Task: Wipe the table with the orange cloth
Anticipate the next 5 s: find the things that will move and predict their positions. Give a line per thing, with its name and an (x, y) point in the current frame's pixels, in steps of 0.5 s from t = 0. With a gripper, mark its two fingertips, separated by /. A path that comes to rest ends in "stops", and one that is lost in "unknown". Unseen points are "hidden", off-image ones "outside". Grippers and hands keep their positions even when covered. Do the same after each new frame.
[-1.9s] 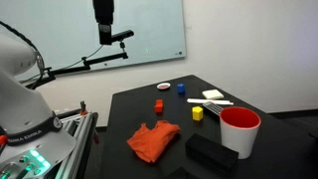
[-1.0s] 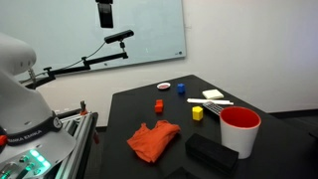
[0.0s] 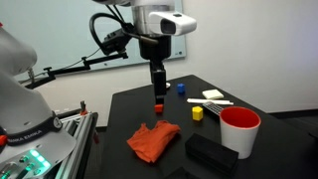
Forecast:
orange cloth: (153, 140) (153, 140) (153, 140) (153, 140) (153, 140) (155, 140) (158, 141) (157, 144) (152, 151) (147, 158) (148, 159)
gripper: (160, 103)/(156, 87) (157, 119)/(156, 102) (154, 120)/(153, 103) (153, 137)/(147, 119) (163, 149)/(152, 131) (161, 151)/(150, 133) (163, 150)/(157, 141) (165, 146)/(163, 144) (165, 165)/(163, 162) (156, 177)/(153, 174) (159, 156)/(155, 155)

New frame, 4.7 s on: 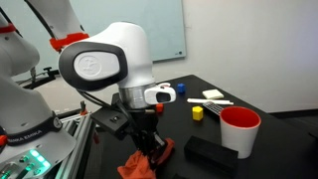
orange cloth: (145, 162) (151, 157) (156, 152) (151, 168) (149, 164) (153, 142) (152, 150) (151, 164) (152, 147) (153, 132) (154, 128)
gripper: (153, 170)/(150, 168) (162, 147)/(160, 146) (163, 157)/(160, 155) (159, 177)/(156, 175) (156, 173)/(153, 170) (162, 145)/(159, 144) (162, 147)/(159, 146) (160, 176)/(157, 173) (159, 153)/(156, 152) (160, 132)/(157, 132) (162, 130)/(155, 129)

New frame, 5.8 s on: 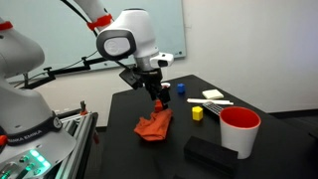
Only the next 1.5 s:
gripper: (165, 108)/(155, 100) (159, 81)/(151, 74) (141, 53)/(136, 50) (136, 55)/(132, 51)

